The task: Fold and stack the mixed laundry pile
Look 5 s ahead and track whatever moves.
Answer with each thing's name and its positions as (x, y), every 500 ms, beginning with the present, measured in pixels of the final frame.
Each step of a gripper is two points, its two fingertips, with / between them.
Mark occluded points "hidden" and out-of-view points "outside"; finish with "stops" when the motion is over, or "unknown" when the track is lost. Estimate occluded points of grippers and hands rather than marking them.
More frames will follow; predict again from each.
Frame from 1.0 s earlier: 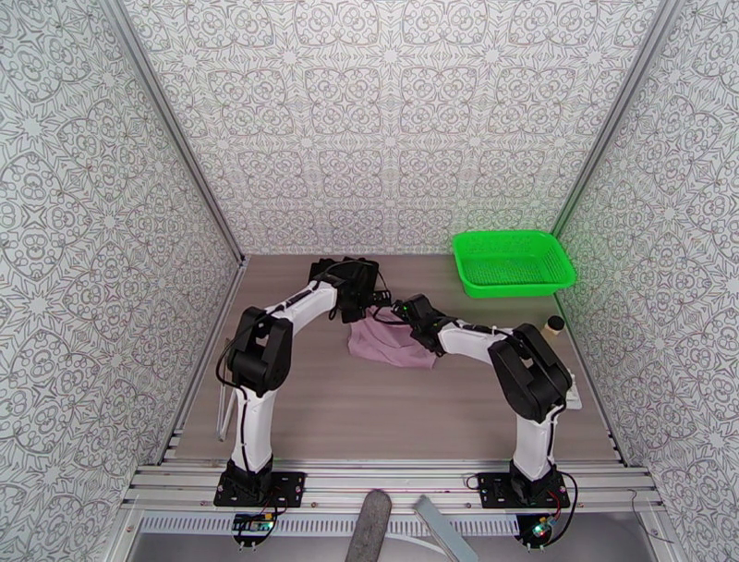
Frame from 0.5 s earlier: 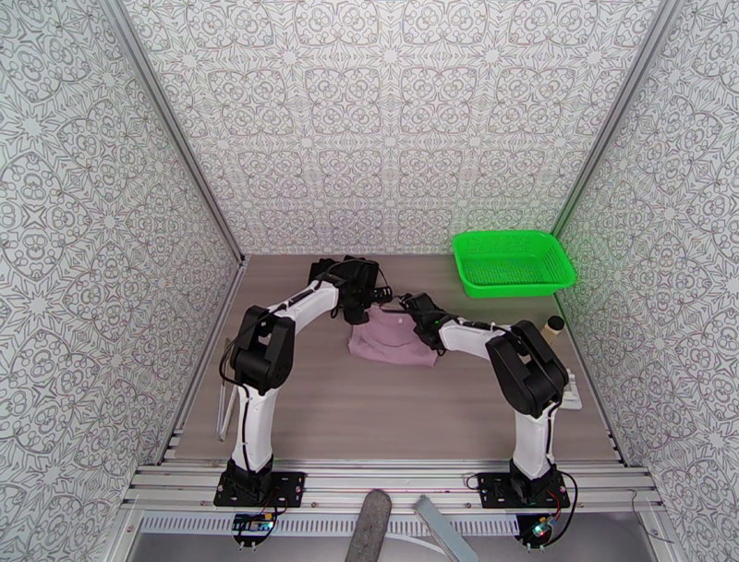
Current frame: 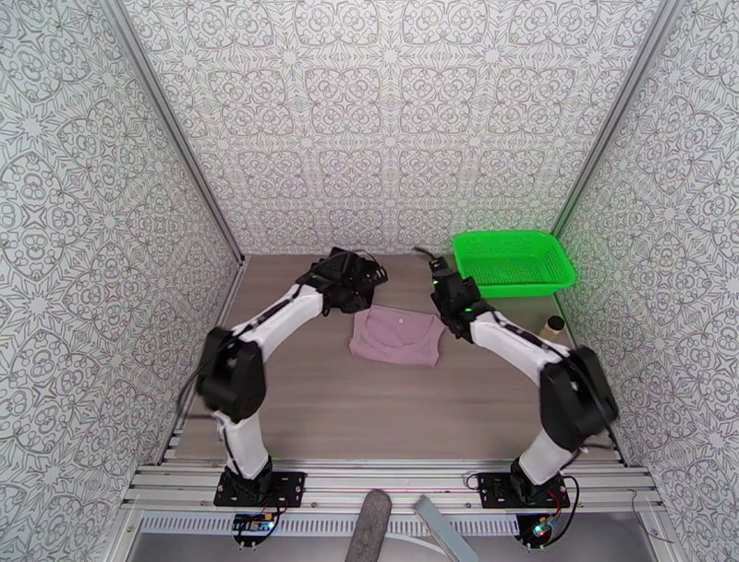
pink shirt: (396, 337) (396, 337) (396, 337) (396, 337) (396, 337) (397, 336) (402, 335) (400, 332) (389, 315) (365, 273) (344, 268)
left gripper: (365, 309)/(351, 297) (365, 317)/(351, 312) (365, 325)/(351, 327) (368, 323)/(352, 325) (370, 323)/(354, 326) (374, 324)/(360, 326) (381, 325)/(376, 326) (380, 321)/(376, 322) (371, 302)/(367, 304) (343, 256)/(339, 258) (327, 253)/(323, 256)
right gripper: (439, 312)/(455, 303) (433, 331)/(449, 325) (427, 349)/(443, 347) (427, 349)/(443, 347) (427, 350)/(443, 347) (426, 351)/(440, 349) (423, 355)/(428, 355) (423, 348)/(427, 348) (416, 319)/(420, 319) (397, 280)/(401, 280) (372, 263)/(375, 263)

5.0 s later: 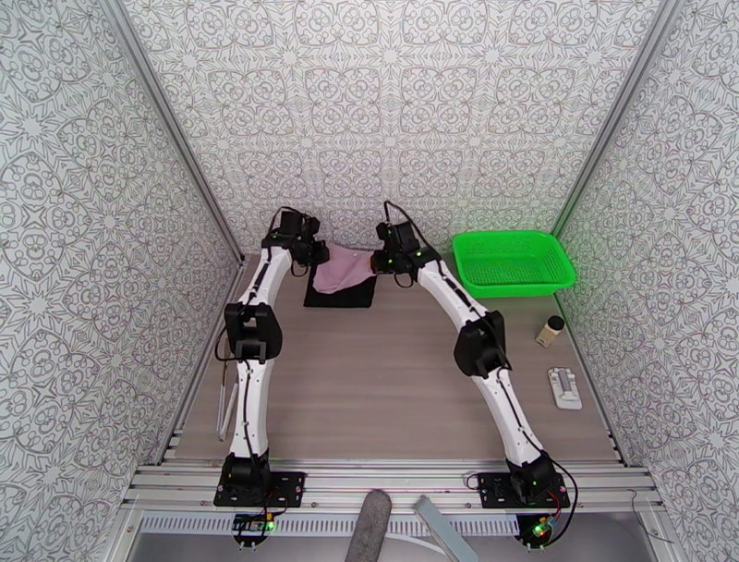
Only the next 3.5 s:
left gripper: (327, 253)/(323, 256) (314, 251)/(311, 253) (316, 252)/(302, 253) (319, 253)/(293, 253) (291, 253)/(253, 253) (282, 309)/(243, 313) (287, 328)/(245, 332) (291, 322)/(246, 328)
right gripper: (372, 263)/(375, 263) (364, 272)/(367, 272) (363, 280)/(375, 280) (363, 289)/(383, 288) (405, 294)/(439, 293) (456, 320)/(502, 323) (482, 326)/(528, 331) (483, 321)/(528, 327)

